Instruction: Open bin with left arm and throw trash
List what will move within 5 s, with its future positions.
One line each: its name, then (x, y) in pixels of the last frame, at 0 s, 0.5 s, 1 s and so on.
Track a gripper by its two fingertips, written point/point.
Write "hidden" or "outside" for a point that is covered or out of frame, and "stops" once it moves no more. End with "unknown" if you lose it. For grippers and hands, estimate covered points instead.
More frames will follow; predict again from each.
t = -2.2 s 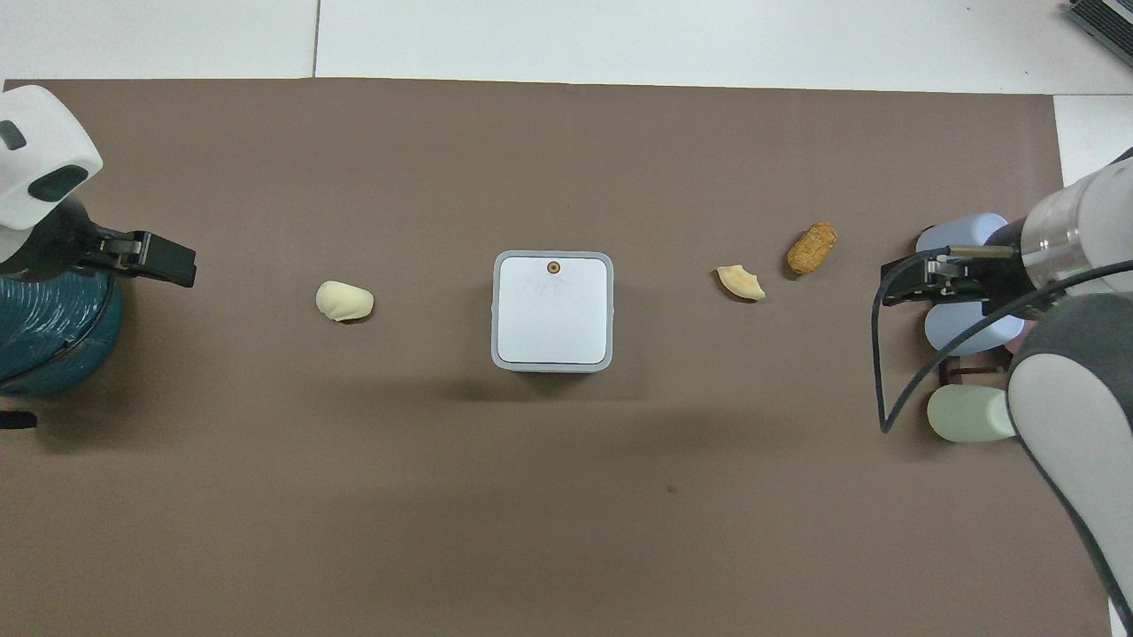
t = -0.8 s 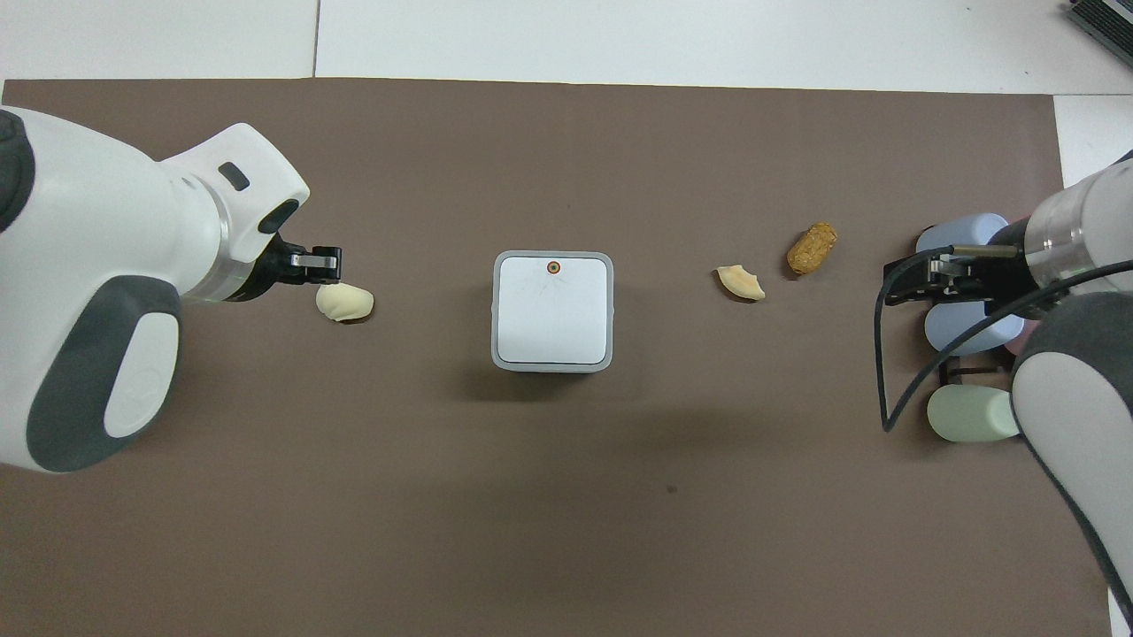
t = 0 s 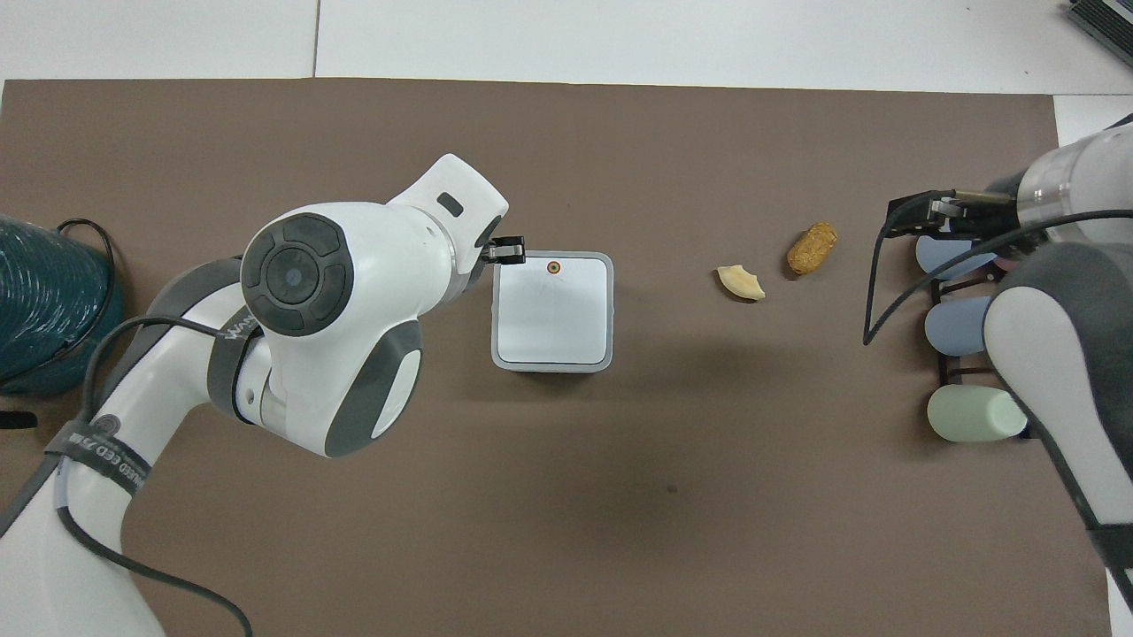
white bin lid: (552, 310) (552, 310) (552, 310) (552, 318) (552, 349) stops
cream dumpling-like piece: hidden (345, 301) (345, 301) (345, 301) hidden (345, 301) (345, 301) (345, 302) (345, 304) (339, 299) (371, 273)
golden brown nugget: (811, 250) (811, 250) (810, 249) (811, 250) (815, 264) (768, 249) (674, 249) (593, 266) (553, 279) stops
robot's left gripper: (490, 246)/(489, 247) (558, 284)/(557, 284) (554, 290)/(553, 290) (555, 289)/(554, 289) (462, 225)/(460, 225) (398, 207)/(373, 209) (375, 227)/(309, 227) (368, 260)/(307, 257) (367, 291)/(312, 286) (348, 284)/(334, 283) (368, 241)/(354, 240)
robot's right gripper: (974, 243)/(892, 229) (879, 227)/(816, 210) (831, 250)/(775, 235) (816, 250)/(786, 247) (833, 276)/(806, 275) (780, 256)/(753, 257) (687, 264)/(658, 265) (605, 281)/(575, 284) (579, 292)/(541, 296) (602, 279)/(543, 282) (684, 244)/(616, 240)

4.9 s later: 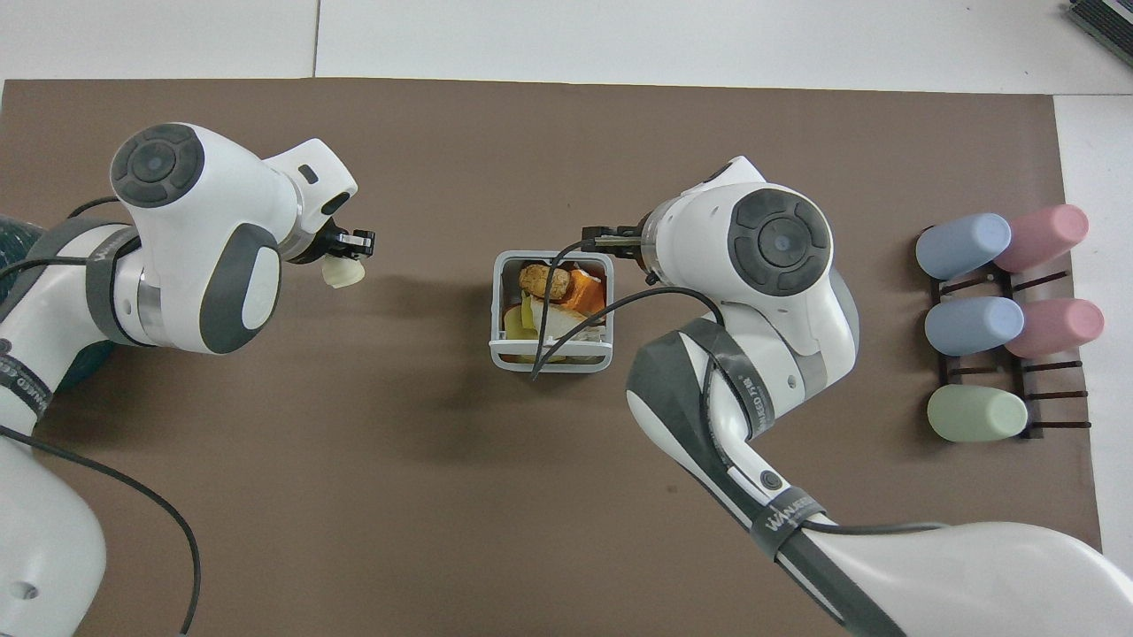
cream dumpling-like piece: (342, 271) (485, 281) (527, 316) stops
pale yellow fruit slice: hidden (740, 281) (740, 281) (736, 276) (726, 255) (666, 235) (605, 237) (565, 271) (568, 289) stops
robot's left gripper: (353, 251)/(340, 250) (488, 252)/(476, 253) (544, 290)/(527, 291) (559, 265)/(488, 271) (391, 223)/(316, 228) (119, 235)/(41, 225) (123, 250)/(39, 236) (154, 246)/(58, 234) (136, 243)/(34, 230) (137, 236)/(35, 223) (141, 234)/(40, 220)
robot's right gripper: (673, 246)/(604, 242) (742, 242)/(678, 245) (762, 271)/(705, 286) (761, 280)/(729, 293) (741, 267)/(734, 269) (681, 241)/(675, 242) (610, 255)/(604, 255) (568, 287)/(562, 286) (576, 302)/(567, 300) (601, 308)/(546, 296) (602, 309)/(541, 296)

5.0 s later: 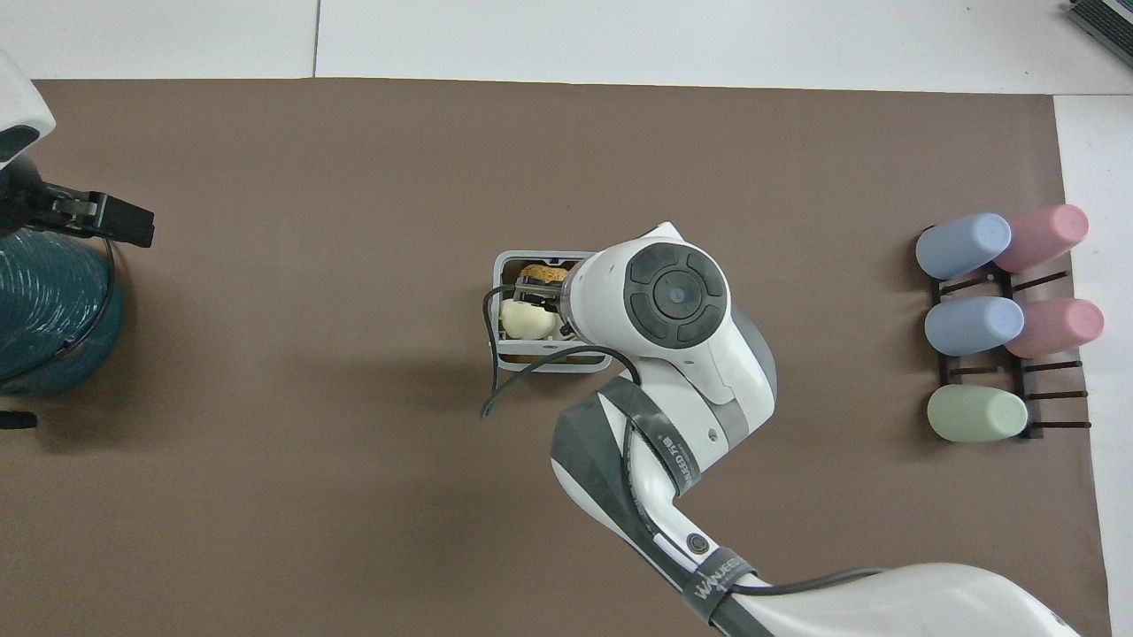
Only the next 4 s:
robot's left gripper: (141, 234)/(40, 219) (141, 230)/(40, 215) (142, 226)/(41, 211) (143, 224)/(42, 210) (145, 225)/(44, 210) (146, 225)/(45, 210) (157, 229)/(57, 213) (177, 244)/(81, 229) (171, 245)/(74, 231)
robot's right gripper: (602, 309)/(541, 296) (596, 315)/(527, 303) (595, 311)/(526, 299) (612, 295)/(542, 280) (741, 250)/(671, 239) (849, 279)/(769, 272) (897, 280)/(813, 276) (961, 263)/(873, 258) (994, 278)/(902, 270)

